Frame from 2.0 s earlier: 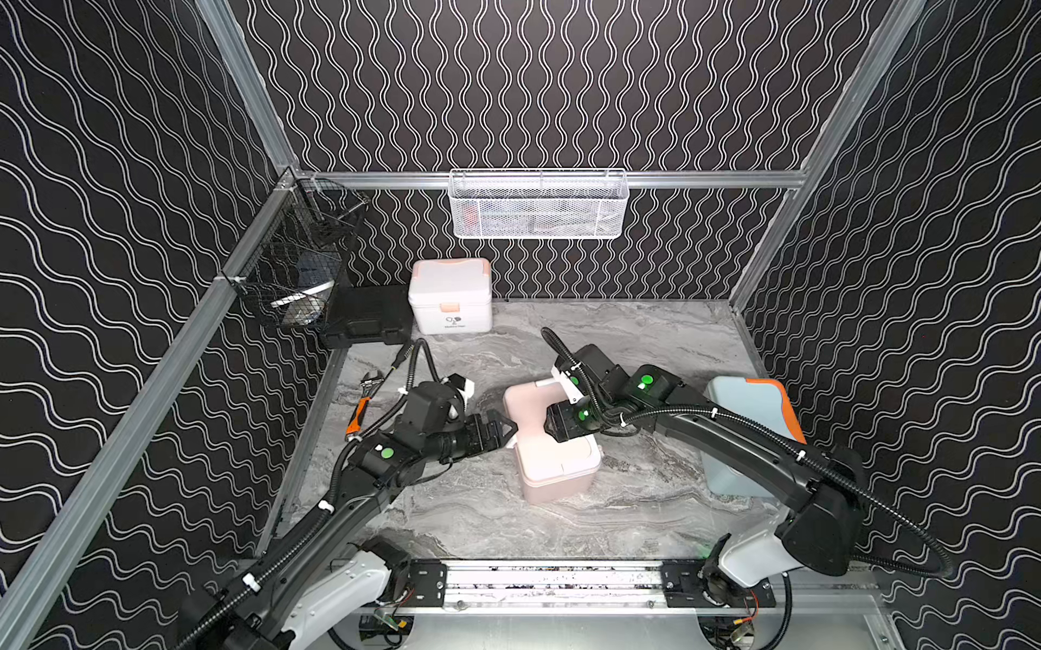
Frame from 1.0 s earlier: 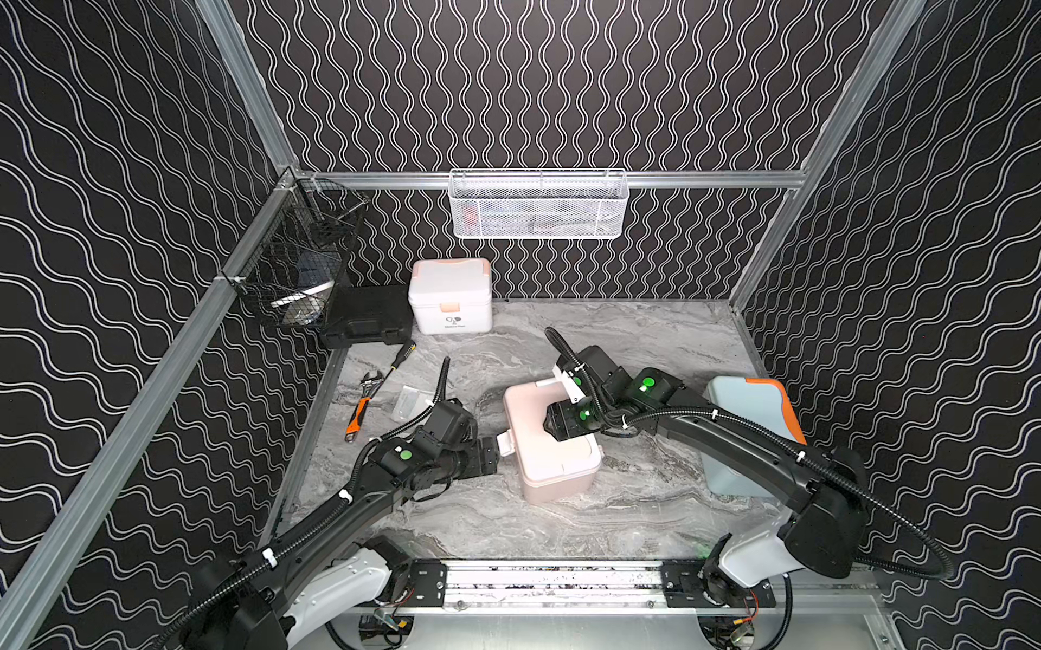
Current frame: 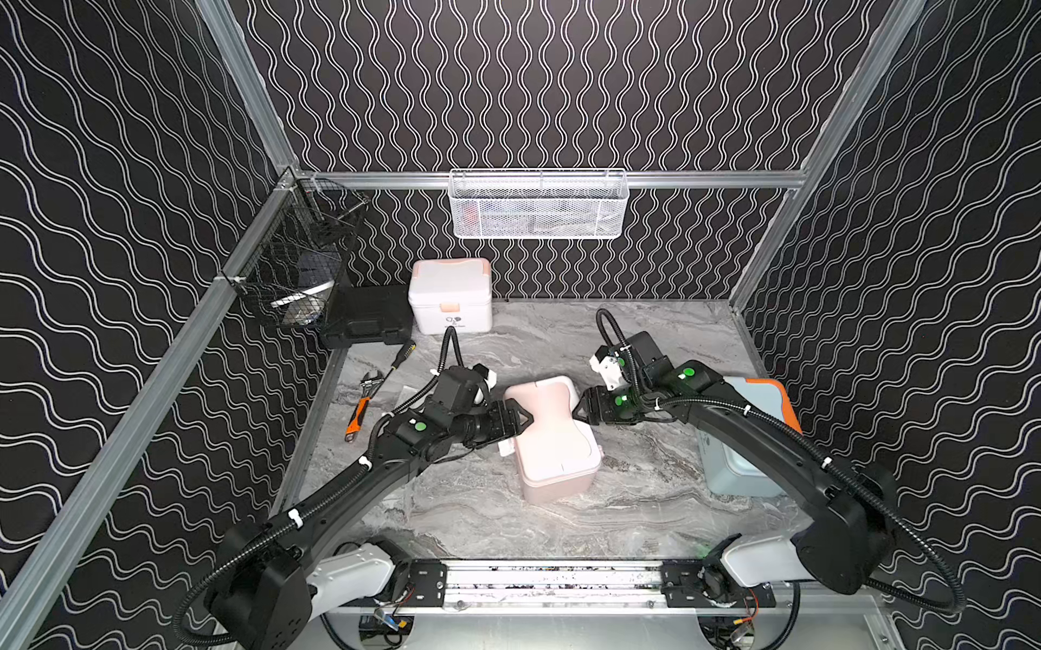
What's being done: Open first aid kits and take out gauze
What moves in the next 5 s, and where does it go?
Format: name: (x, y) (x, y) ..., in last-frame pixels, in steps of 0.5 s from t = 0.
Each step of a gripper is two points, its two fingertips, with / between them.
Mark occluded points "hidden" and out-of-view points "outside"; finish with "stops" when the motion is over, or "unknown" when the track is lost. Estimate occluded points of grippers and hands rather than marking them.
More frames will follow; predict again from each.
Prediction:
pink first aid kit: (551, 439) (551, 439) (551, 439) (551, 439) (547, 442) (545, 443) (549, 439) (563, 435) (575, 434) (582, 440) (584, 444)
robot's left gripper: (507, 428)/(533, 419) (508, 430)/(534, 420) (509, 433)/(538, 420) (509, 436)/(535, 424) (510, 437)/(537, 422) (521, 414)/(542, 397) (564, 385)/(590, 369) (611, 371)/(649, 367) (566, 381)/(608, 384) (522, 426)/(565, 430) (528, 417)/(562, 420)
robot's right gripper: (573, 415)/(596, 416) (568, 417)/(589, 418) (566, 419)/(587, 420) (566, 419)/(587, 421) (564, 421)/(585, 422) (559, 423)/(583, 426) (605, 377)/(634, 388) (643, 372)/(677, 384) (635, 370)/(668, 379) (626, 383)/(658, 391) (592, 412)/(621, 416)

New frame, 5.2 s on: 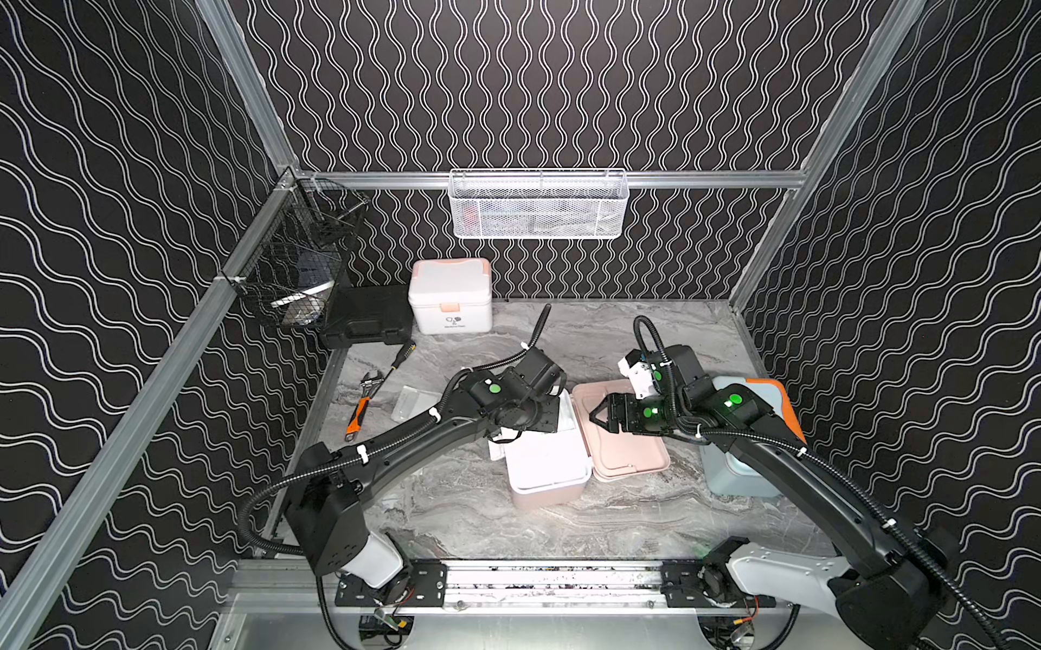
white gauze packet: (553, 414) (553, 414) (553, 414) (550, 400) (467, 387) (460, 409) stops
robot's left gripper: (531, 415)/(557, 417) (535, 416)/(550, 418) (542, 412)/(544, 412) (529, 391)/(530, 391) (453, 381)/(455, 381) (448, 396)/(449, 396) (445, 403)/(447, 403) (436, 410)/(437, 410) (441, 408)/(442, 408) (426, 395)/(447, 391) (458, 398)/(497, 391)
robot's right gripper: (591, 417)/(619, 420) (589, 419)/(619, 422) (586, 420)/(616, 423) (577, 421)/(611, 422) (555, 431)/(588, 423) (538, 449)/(570, 435) (539, 453)/(572, 438) (539, 453)/(571, 438) (538, 454)/(570, 439) (536, 455)/(568, 440) (547, 441)/(573, 420)

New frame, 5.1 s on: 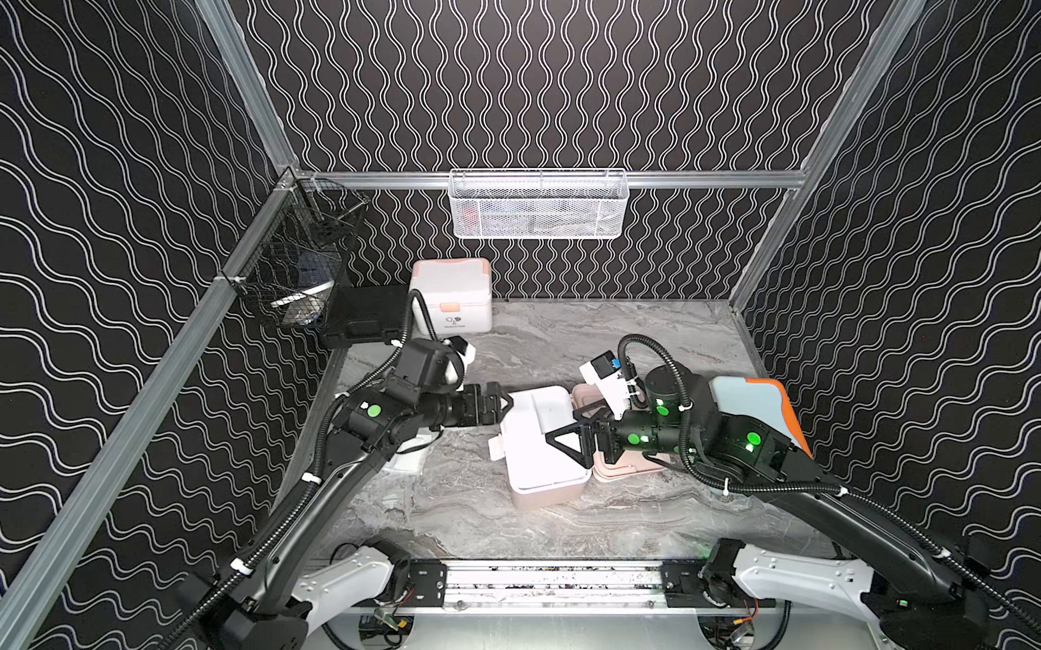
white gauze packet: (561, 453) (561, 453) hidden hidden hidden (563, 453) (506, 439) (475, 440) (462, 451) (454, 455) (449, 455)
robot's left gripper: (472, 406)/(512, 402) (532, 441)/(574, 456) (544, 455)/(577, 470) (541, 459)/(555, 464) (548, 458)/(552, 459) (544, 444)/(545, 445) (492, 423)/(493, 423) (449, 439)/(450, 439) (450, 445)/(451, 445) (442, 444)/(443, 444) (433, 436)/(449, 437)
robot's right gripper: (547, 437)/(573, 416) (605, 400)/(645, 405) (610, 411)/(647, 418) (605, 418)/(642, 424) (601, 419)/(637, 425) (589, 424)/(619, 427) (542, 459)/(571, 444) (512, 457)/(545, 440) stops

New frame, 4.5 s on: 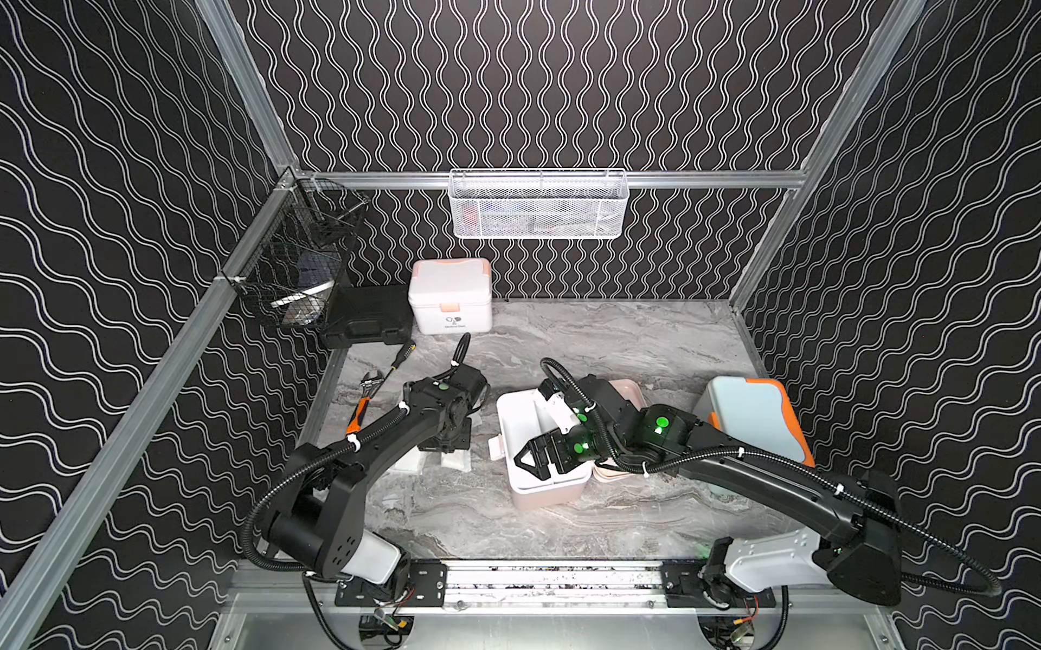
white inner tray: (543, 442) (543, 442) (543, 442) (543, 442) (543, 442) (543, 442) (543, 442) (550, 440) (550, 437) (551, 434) (609, 416)
robot's left gripper: (442, 444)/(443, 444) (433, 436)/(449, 437) (440, 422)/(479, 416) (449, 437)/(488, 429) (457, 448)/(492, 439) (461, 454)/(495, 445) (467, 457)/(501, 449) (487, 464)/(523, 461) (489, 458)/(526, 457) (486, 453)/(523, 453) (483, 439)/(517, 443)
robot's right gripper: (516, 461)/(550, 444) (517, 461)/(551, 445) (517, 456)/(550, 439) (512, 439)/(551, 424) (523, 414)/(557, 406) (529, 425)/(547, 421) (537, 423)/(540, 422) (543, 421)/(544, 421) (545, 417)/(547, 416) (544, 413)/(545, 412) (559, 393)/(561, 393)

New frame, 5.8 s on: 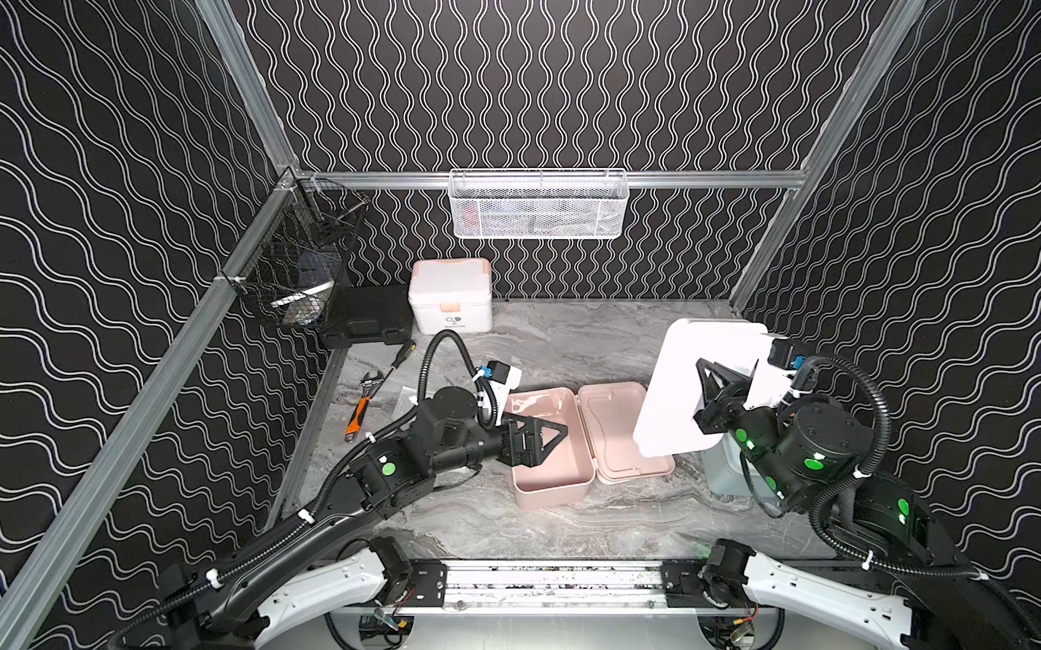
white inner tray: (701, 388) (629, 395) (591, 412) (561, 432) (552, 438) (550, 440) stops
robot's left gripper: (534, 422)/(567, 431) (516, 429)/(552, 439) (478, 447)/(516, 455) (476, 449)/(515, 456) (477, 449)/(516, 457) (478, 449)/(517, 457) (481, 449)/(520, 456) (482, 448)/(522, 455) (484, 448)/(523, 455) (511, 444)/(553, 454) (532, 445)/(576, 458)
robot's right gripper: (699, 361)/(700, 361) (624, 367)/(625, 367) (557, 390)/(559, 390) (547, 414)/(548, 414) (543, 422)/(545, 422) (543, 422)/(544, 422) (544, 415)/(546, 415) (541, 423)/(543, 422) (531, 423)/(547, 422) (557, 403)/(603, 404) (627, 397)/(667, 413)

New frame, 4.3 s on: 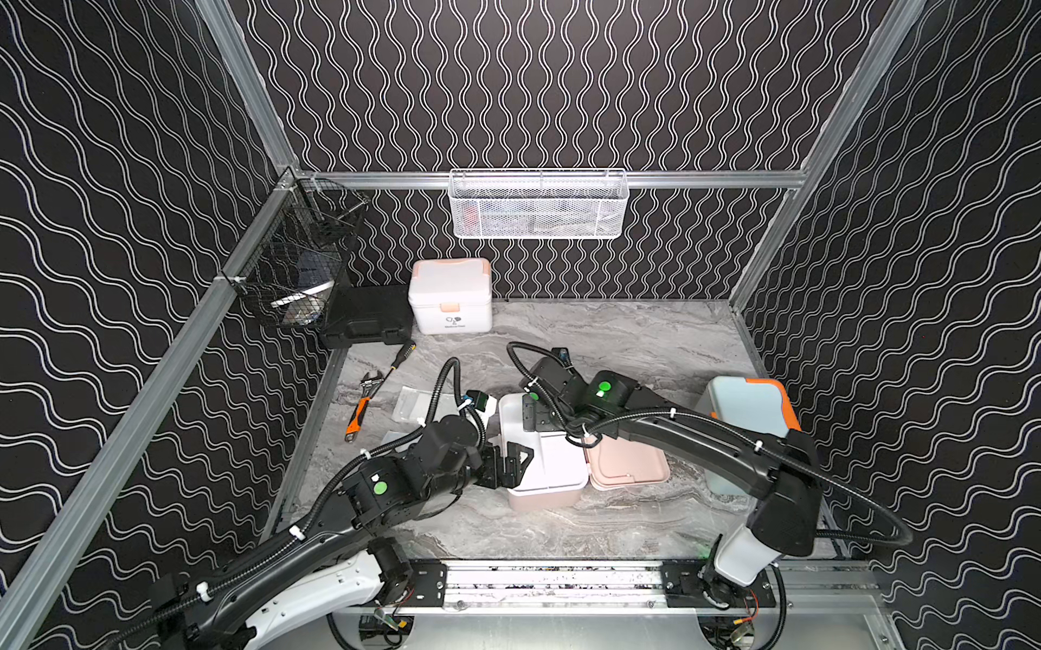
pink first aid kit: (584, 448) (584, 448) (584, 448) (584, 446) (585, 439) (583, 435) (574, 439) (565, 444) stops
robot's left gripper: (493, 447)/(533, 454) (528, 445)/(573, 458) (531, 446)/(575, 458) (537, 445)/(580, 457) (541, 442)/(583, 453) (556, 442)/(597, 453) (548, 444)/(589, 455) (510, 441)/(547, 456) (488, 443)/(524, 457) (479, 442)/(519, 446) (486, 449)/(510, 434)
robot's right gripper: (529, 412)/(572, 411) (599, 397)/(643, 406) (638, 407)/(675, 427) (621, 413)/(648, 437) (629, 382)/(652, 404) (627, 367)/(640, 389) (601, 373)/(613, 392) (559, 397)/(579, 408) (535, 416)/(561, 421) (538, 426)/(569, 421) (549, 439)/(555, 437)

